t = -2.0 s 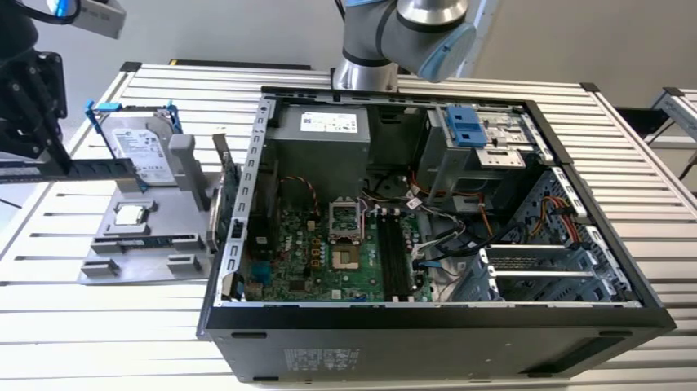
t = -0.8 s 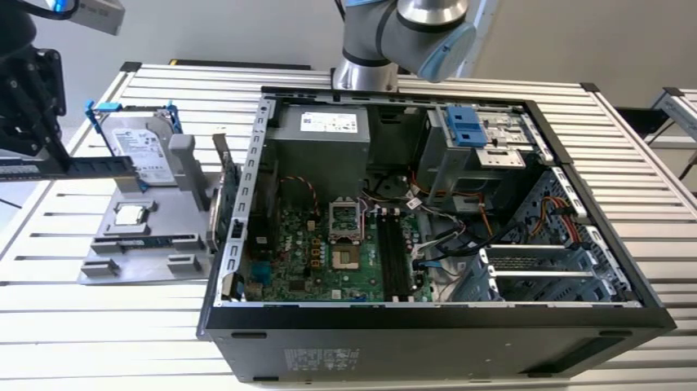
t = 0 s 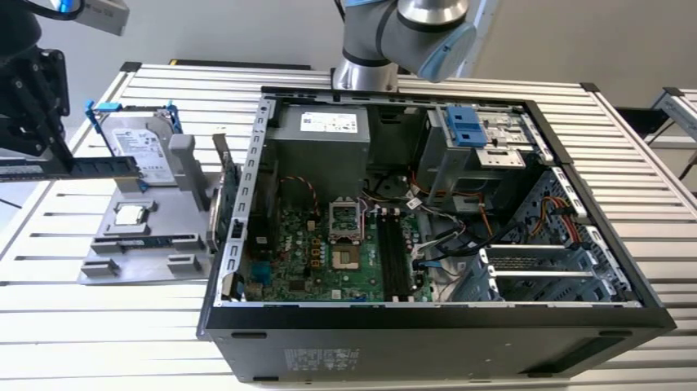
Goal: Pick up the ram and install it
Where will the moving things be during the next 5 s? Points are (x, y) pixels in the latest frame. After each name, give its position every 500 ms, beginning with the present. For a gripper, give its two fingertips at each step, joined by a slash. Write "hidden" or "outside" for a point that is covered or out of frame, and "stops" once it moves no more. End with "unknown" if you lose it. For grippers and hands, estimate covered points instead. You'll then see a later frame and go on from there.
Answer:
RAM stick: (63, 169) (69, 169) (76, 169) (82, 169) (87, 169) (93, 169) (97, 169) (102, 169) (107, 169) (112, 169) (117, 169)
gripper: (62, 168)/(62, 168) (64, 168)/(64, 168) (72, 168)/(72, 168) (79, 168)/(79, 168) (85, 168)/(85, 168) (91, 168)/(91, 168) (96, 168)/(96, 168) (101, 169)/(101, 169) (106, 169)/(106, 169) (111, 169)/(111, 169) (117, 169)/(117, 169)

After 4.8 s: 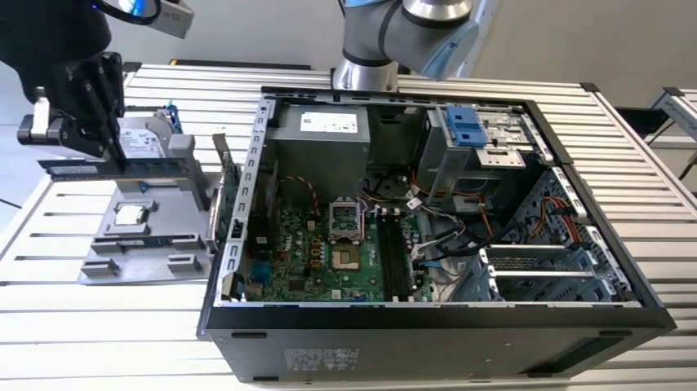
RAM stick: (115, 169) (120, 169) (126, 169) (131, 169) (136, 170) (141, 171) (145, 171) (150, 171) (156, 171) (161, 171) (167, 171)
gripper: (115, 169)/(115, 169) (120, 169)/(120, 169) (125, 169)/(125, 169) (130, 169)/(130, 169) (135, 169)/(135, 169) (140, 169)/(140, 169) (145, 169)/(145, 169) (150, 169)/(150, 169) (155, 169)/(155, 169) (161, 169)/(161, 169) (166, 169)/(166, 169)

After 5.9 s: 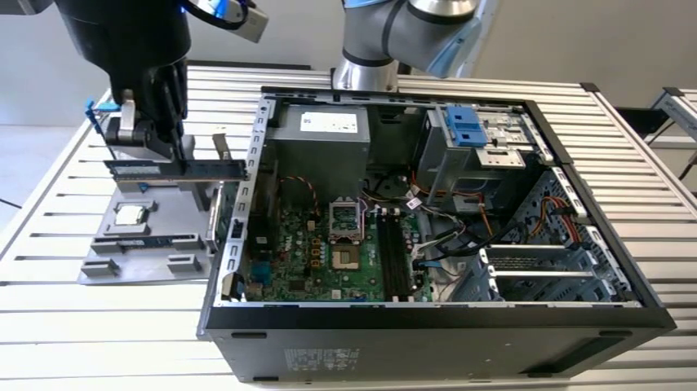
RAM stick: (176, 171) (182, 171) (187, 171) (193, 171) (198, 172) (204, 172) (208, 172) (213, 172) (219, 172) (224, 172) (229, 172)
gripper: (176, 170)/(176, 170) (181, 170)/(181, 170) (187, 170)/(187, 170) (192, 170)/(192, 170) (198, 170)/(198, 170) (204, 170)/(204, 170) (210, 170)/(210, 170) (215, 170)/(215, 170) (220, 171)/(220, 171) (225, 171)/(225, 171) (230, 171)/(230, 171)

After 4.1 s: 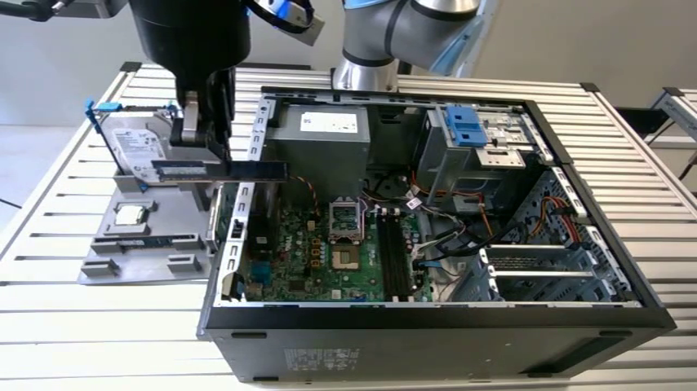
RAM stick: (220, 172) (225, 172) (230, 172) (235, 172) (241, 172) (245, 172) (250, 172) (255, 173) (259, 173) (263, 173) (267, 173)
gripper: (221, 171)/(221, 171) (226, 171)/(226, 171) (231, 171)/(231, 171) (235, 171)/(235, 171) (240, 171)/(240, 171) (245, 171)/(245, 171) (249, 172)/(249, 172) (254, 172)/(254, 172) (259, 172)/(259, 172) (263, 172)/(263, 172) (267, 172)/(267, 172)

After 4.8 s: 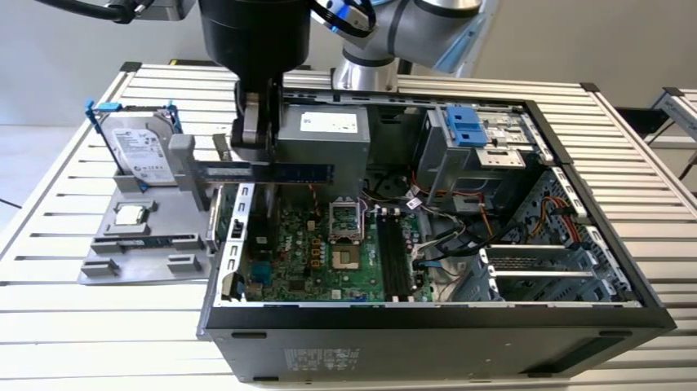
RAM stick: (266, 173) (270, 173) (274, 173) (278, 173) (281, 173) (284, 173) (288, 173) (291, 173) (294, 173) (297, 173) (301, 173)
gripper: (265, 172)/(265, 172) (269, 172)/(269, 172) (273, 173)/(273, 173) (277, 173)/(277, 173) (280, 173)/(280, 173) (283, 173)/(283, 173) (285, 173)/(285, 173) (289, 173)/(289, 173) (292, 173)/(292, 173) (296, 173)/(296, 173) (300, 173)/(300, 173)

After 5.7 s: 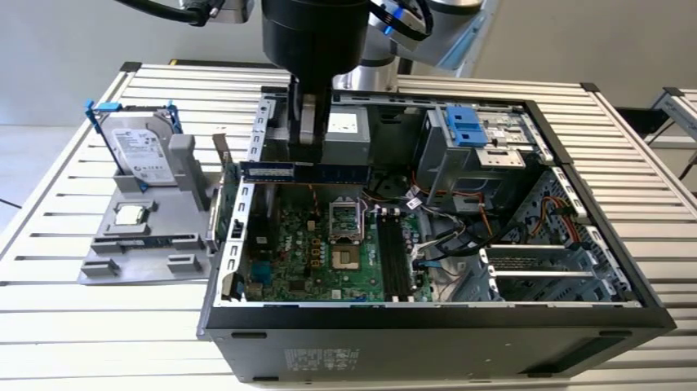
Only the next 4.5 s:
RAM stick: (306, 173) (312, 173) (318, 174) (323, 174) (330, 174) (337, 174) (342, 174) (348, 174) (354, 174) (360, 174)
gripper: (305, 173)/(305, 173) (311, 173)/(311, 173) (318, 173)/(318, 173) (324, 173)/(324, 173) (330, 173)/(330, 173) (336, 174)/(336, 174) (342, 174)/(342, 174) (348, 174)/(348, 174) (353, 174)/(353, 174) (359, 174)/(359, 174)

